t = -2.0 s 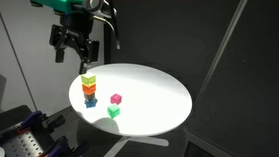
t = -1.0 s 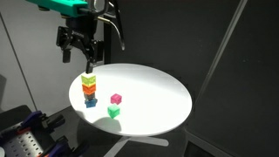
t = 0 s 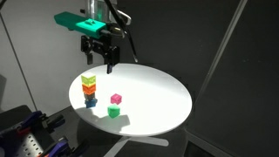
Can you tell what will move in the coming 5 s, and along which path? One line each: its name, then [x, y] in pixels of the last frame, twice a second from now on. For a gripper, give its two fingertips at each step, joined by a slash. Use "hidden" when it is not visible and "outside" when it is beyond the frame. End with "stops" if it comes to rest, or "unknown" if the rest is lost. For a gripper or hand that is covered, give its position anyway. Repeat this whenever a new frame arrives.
gripper: [108, 73]/[90, 65] [114, 79]/[98, 71] [118, 86]/[102, 79] [122, 90]/[107, 83] [126, 96]/[114, 88] [126, 99]/[115, 91] [123, 104]/[113, 96] [122, 108]/[112, 100] [122, 110]/[111, 102] stops

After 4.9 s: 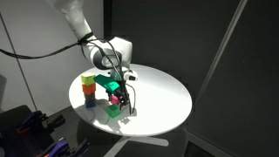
green cube: [114, 111] [114, 111] [114, 111] [114, 111] [114, 111] [114, 111] [114, 111] [115, 112] [117, 110] [118, 104] [117, 97]
gripper: [121, 109]/[111, 101] [121, 109]/[110, 102] [120, 111]/[110, 103] [120, 111]/[110, 104] [120, 111]/[110, 104] [120, 112]/[110, 105] [119, 113]/[111, 107] [118, 112]/[113, 108] [120, 111]/[115, 107] [122, 103]/[116, 99] [121, 97]/[114, 93]

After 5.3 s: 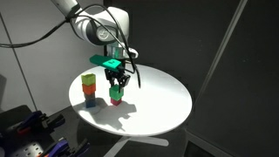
green cube: [116, 92] [113, 90] [110, 89] [110, 89] [110, 89] [111, 88] [108, 81] [102, 73] [99, 70] [96, 68] [92, 67]
gripper: [120, 92]/[113, 89] [117, 90]/[109, 86] [114, 89]/[107, 86] [114, 89]/[107, 86] [114, 89]/[107, 86] [115, 88]/[107, 85] [113, 81]/[105, 78] [106, 73]/[98, 70] [102, 68]/[94, 66] [100, 66]/[91, 64] [97, 65]/[88, 64]

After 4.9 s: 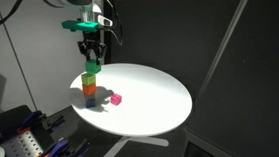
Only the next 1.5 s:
green cube: [93, 67] [89, 67] [87, 68] [86, 69]
gripper: [98, 65]/[89, 64] [94, 65]/[85, 64] [92, 66]/[83, 65] [91, 68]/[82, 67]

